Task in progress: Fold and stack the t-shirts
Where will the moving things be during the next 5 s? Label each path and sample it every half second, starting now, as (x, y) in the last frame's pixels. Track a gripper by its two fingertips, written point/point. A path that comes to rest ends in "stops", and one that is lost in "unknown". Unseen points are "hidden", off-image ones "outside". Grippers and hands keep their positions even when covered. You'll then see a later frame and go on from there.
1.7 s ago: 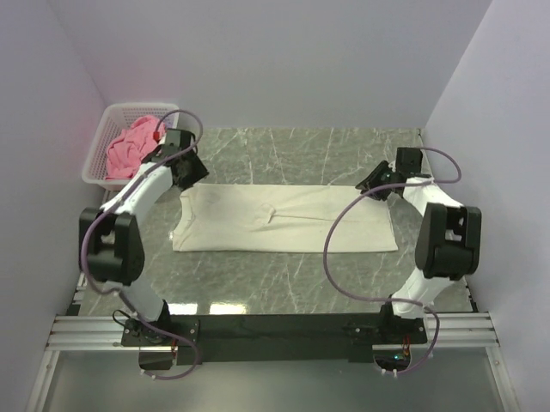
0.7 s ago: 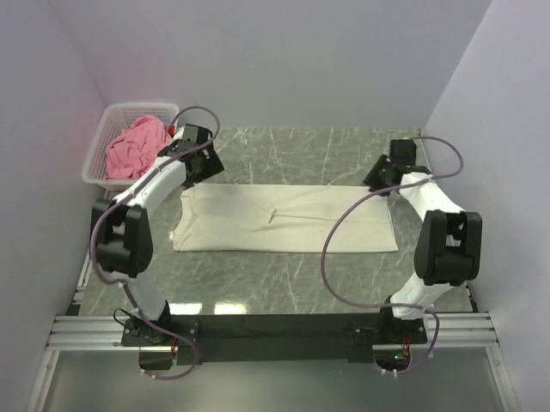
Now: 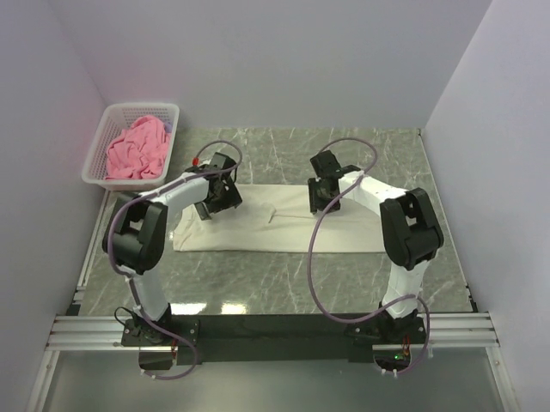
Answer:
cream t-shirt: (285, 218) (289, 222) (272, 228) (262, 231) (261, 231) (261, 231) (258, 225) (253, 215) stops
robot's left gripper: (212, 217)/(235, 206) (217, 199)/(240, 192) (230, 166)/(254, 167) (231, 152)/(254, 151) (216, 130)/(240, 123) (230, 190)/(250, 185) (234, 177)/(252, 170) (234, 163)/(255, 156) (236, 150)/(261, 140) (227, 271)/(253, 265) (226, 296)/(248, 287)
robot's right gripper: (313, 212)/(325, 211) (310, 229)/(322, 227) (269, 260)/(281, 255) (248, 260)/(261, 255) (285, 260)/(295, 256) (303, 277)/(312, 273) (303, 287)/(313, 284) (289, 285)/(300, 283) (299, 252)/(314, 252) (310, 260)/(325, 262) (306, 269)/(320, 271)

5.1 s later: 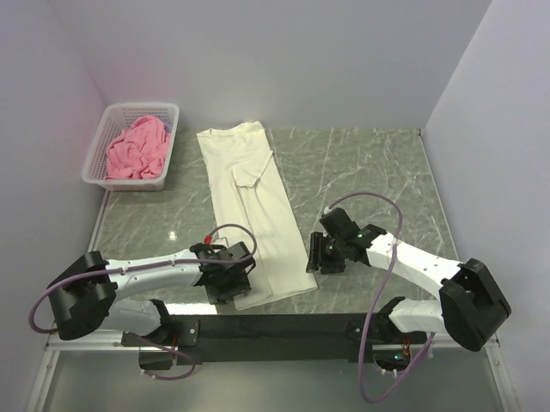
cream t-shirt: (253, 215) (253, 215) (253, 215) (253, 217) (255, 223) (254, 224) (249, 207) (246, 196) stops
robot's left gripper: (225, 300)/(246, 292) (229, 306)/(245, 301) (236, 306)/(244, 304) (242, 305)/(244, 305) (243, 315)/(243, 315) (241, 301)/(241, 301) (220, 237)/(220, 237) (214, 217)/(214, 217) stops
robot's right gripper: (306, 271)/(320, 272) (308, 279)/(322, 280) (304, 285)/(315, 285) (311, 288)/(315, 288) (319, 292)/(319, 292) (315, 281)/(315, 281) (294, 221)/(294, 221) (288, 207)/(288, 207) (288, 201)/(288, 201) (286, 195)/(286, 195) (284, 196)/(284, 196)

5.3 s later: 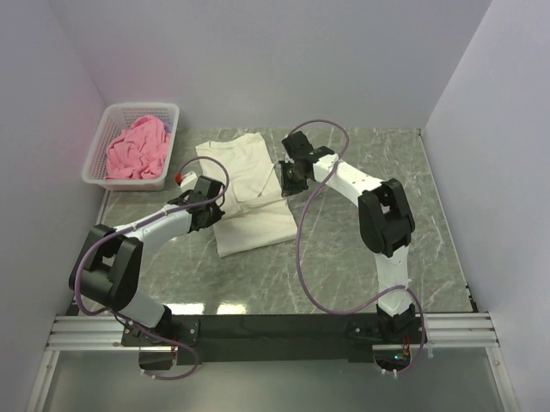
cream t-shirt: (246, 195) (246, 195) (246, 195) (246, 195) (246, 195) (246, 195) (246, 195) (247, 196) (249, 197) (250, 199) (257, 203)
robot's left gripper: (215, 216)/(215, 216) (214, 218)/(216, 217) (197, 220)/(217, 206) (223, 230)/(227, 228) (227, 236)/(231, 234) (222, 228)/(228, 225) (216, 199)/(219, 197) (210, 188)/(220, 181) (226, 249)/(231, 245) (229, 254)/(230, 253) (226, 262)/(227, 260)
robot's right gripper: (284, 194)/(284, 194) (283, 195)/(284, 195) (287, 190)/(295, 191) (268, 204)/(271, 204) (257, 197)/(260, 197) (270, 180)/(277, 181) (279, 217)/(285, 218) (277, 218)/(282, 219) (276, 229)/(280, 230) (287, 237)/(290, 239) (297, 258)/(299, 259)

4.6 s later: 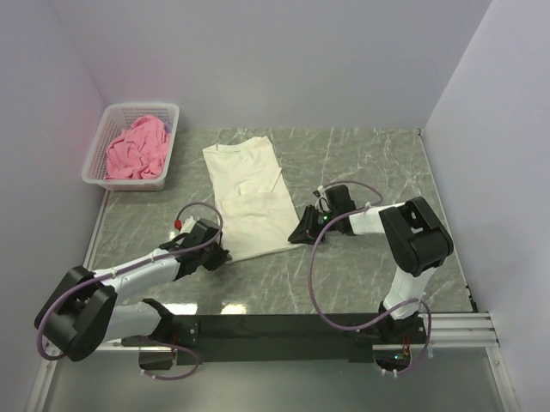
cream t-shirt: (251, 199) (259, 204) (263, 207) stops
robot's left gripper: (229, 256)/(229, 256) (223, 263)/(226, 260) (230, 256)/(231, 255) (231, 259)/(232, 259) (228, 261)/(232, 258) (232, 255)/(234, 254) (234, 263)/(235, 262) (234, 263)/(234, 263) (233, 264)/(233, 264) (225, 268)/(227, 266) (217, 276)/(237, 265)
robot's right gripper: (290, 240)/(293, 242) (297, 256)/(300, 257) (271, 208)/(274, 209) (259, 211)/(262, 213) (267, 202)/(269, 204) (262, 247)/(262, 247) (256, 265)/(256, 265) (283, 258)/(283, 258) (307, 254)/(307, 254) (316, 255)/(316, 255) (319, 250)/(334, 252)

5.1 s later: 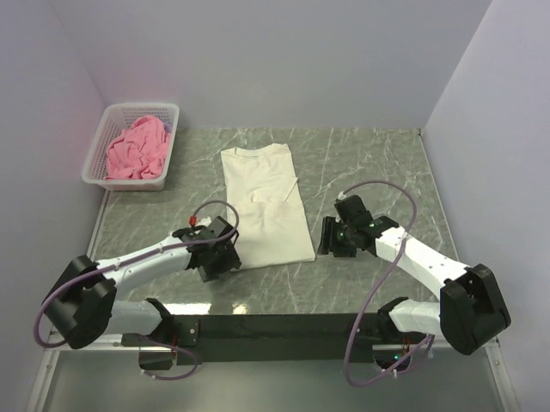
cream t-shirt: (266, 207) (266, 207) (266, 207) (266, 207) (265, 207) (263, 208) (267, 223) (273, 241) (272, 240) (273, 235) (274, 234)
robot's left gripper: (219, 276)/(237, 266) (225, 272)/(240, 265) (238, 267)/(238, 267) (238, 267)/(238, 267) (239, 267)/(239, 267) (238, 268)/(238, 268) (243, 285)/(243, 285) (241, 293)/(241, 293) (236, 273)/(236, 273) (231, 249)/(231, 249) (227, 232)/(227, 232)
robot's right gripper: (317, 252)/(333, 254) (312, 258)/(328, 259) (310, 260)/(325, 261) (307, 256)/(318, 257) (304, 258)/(314, 259) (306, 259)/(306, 259) (321, 272)/(321, 272) (337, 277)/(337, 277) (331, 253)/(331, 253) (322, 227)/(322, 227) (312, 211)/(312, 211)

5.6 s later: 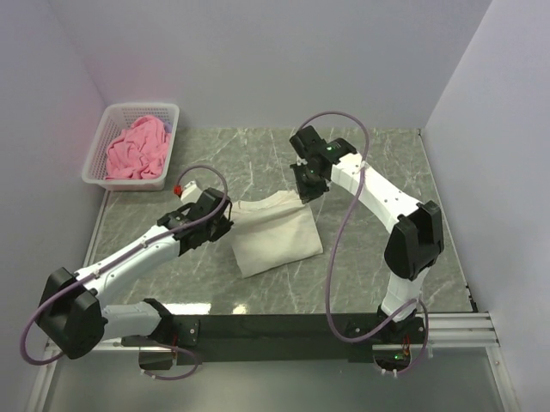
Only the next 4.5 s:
cream t-shirt: (274, 233) (273, 231) (272, 227) (272, 225) (276, 247) (277, 262) (277, 259) stops
robot's left gripper: (227, 225)/(227, 225) (226, 221)/(226, 221) (226, 217)/(226, 217) (228, 218)/(228, 218) (232, 231)/(232, 231) (233, 237)/(233, 237) (237, 230)/(237, 230) (237, 234)/(237, 234) (227, 233)/(238, 228) (236, 233)/(244, 231)
robot's right gripper: (305, 201)/(305, 201) (299, 193)/(299, 193) (297, 189)/(297, 189) (296, 194)/(296, 194) (300, 220)/(300, 220) (311, 236)/(311, 236) (316, 235)/(316, 235) (312, 234)/(312, 234) (309, 223)/(319, 224) (303, 231)/(308, 231)

